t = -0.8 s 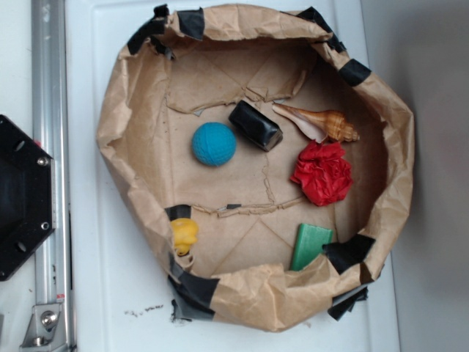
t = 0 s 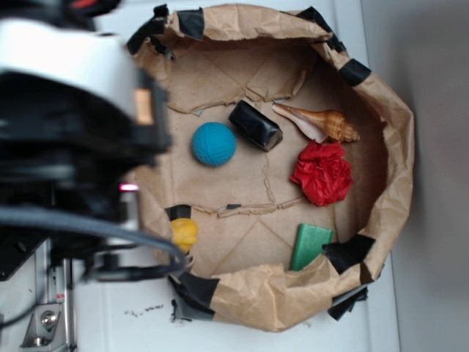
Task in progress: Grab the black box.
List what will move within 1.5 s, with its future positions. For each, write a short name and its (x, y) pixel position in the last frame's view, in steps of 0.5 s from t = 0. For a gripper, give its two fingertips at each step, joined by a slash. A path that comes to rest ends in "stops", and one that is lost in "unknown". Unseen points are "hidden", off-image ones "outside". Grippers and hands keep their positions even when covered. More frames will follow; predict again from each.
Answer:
black robot gripper: (130, 214)/(147, 106) (194, 193)/(212, 84) (224, 159)/(232, 76) (240, 158)/(248, 78)

